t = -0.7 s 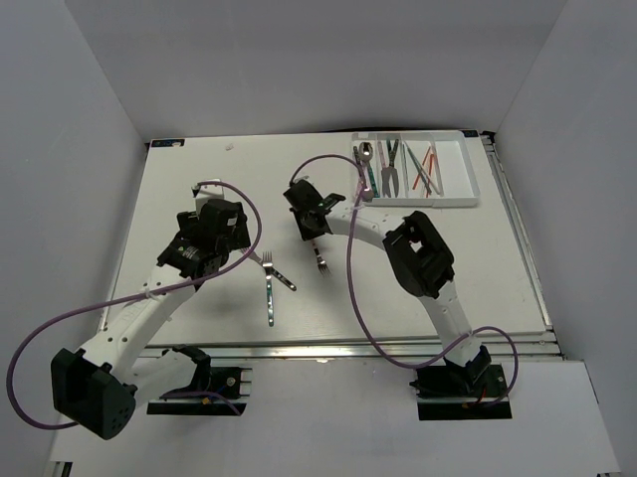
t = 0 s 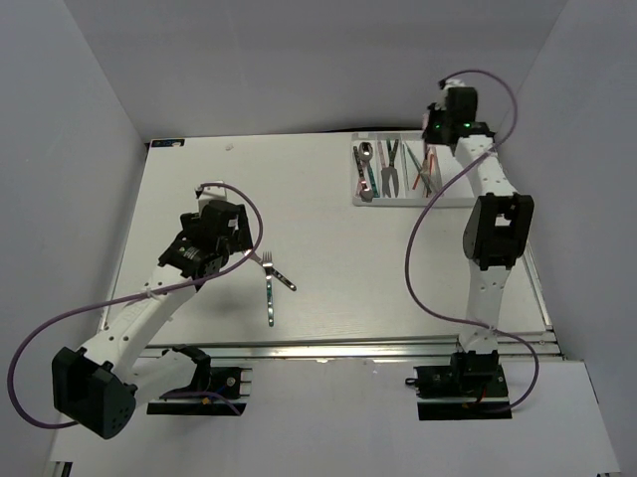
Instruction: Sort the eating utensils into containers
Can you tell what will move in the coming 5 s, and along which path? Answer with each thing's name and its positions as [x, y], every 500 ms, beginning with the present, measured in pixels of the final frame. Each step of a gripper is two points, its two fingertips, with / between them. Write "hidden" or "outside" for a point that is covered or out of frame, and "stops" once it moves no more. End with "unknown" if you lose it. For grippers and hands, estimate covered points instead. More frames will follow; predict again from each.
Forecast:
pink-handled fork: [425, 141] [444, 166] [443, 173] [443, 173] [443, 173] [443, 173] [443, 173] [443, 173] [443, 173] hidden [443, 173]
black-handled fork: [267, 265] [267, 265] [267, 265] [267, 265] [267, 265] hidden hidden [304, 211] [309, 170] [413, 140] [446, 162]
green-handled fork: [269, 288] [269, 288] [269, 288] [269, 288] [270, 287] [277, 278] [292, 260] [291, 254] [285, 254] [281, 258] [281, 258]
robot's left gripper: [206, 240]/[240, 234] [210, 243]/[244, 239] [201, 244]/[235, 237] [171, 246]/[204, 231] [176, 245]/[208, 232] [178, 245]/[211, 232] [180, 245]/[213, 232] [228, 252]/[258, 246] [225, 248]/[256, 243] [221, 248]/[252, 243] [218, 249]/[250, 244]
robot's right gripper: [423, 137]/[425, 137] [451, 151]/[453, 151] [423, 148]/[451, 149] [298, 255]/[313, 245] [279, 279]/[287, 271] [288, 266]/[288, 266] [313, 245]/[314, 244] [313, 229]/[315, 228] [325, 188]/[326, 187] [423, 155]/[424, 155] [451, 172]/[453, 171]

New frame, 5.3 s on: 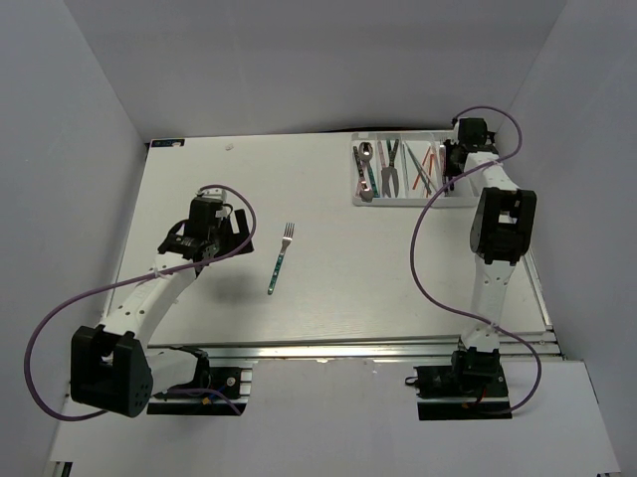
green-handled fork: [281, 258] [281, 258] [281, 258] [283, 258] [304, 254] [319, 251] [359, 216] [421, 177] [453, 167] stops
robot's left gripper: [219, 249]/[250, 244] [244, 254]/[275, 249] [270, 268]/[290, 267] [285, 261]/[285, 261] [305, 256]/[306, 256] [323, 256]/[324, 256] [283, 245]/[315, 246] [240, 257]/[274, 262] [244, 264]/[276, 270] [233, 256]/[267, 258] [148, 228]/[179, 207]
robot's right gripper: [448, 173]/[456, 173] [433, 158]/[463, 159] [384, 200]/[406, 199] [367, 210]/[389, 209] [328, 250]/[343, 254] [313, 245]/[320, 247] [351, 213]/[351, 213] [453, 133]/[453, 133] [453, 146]/[460, 146] [454, 128]/[483, 130] [418, 178]/[452, 176]

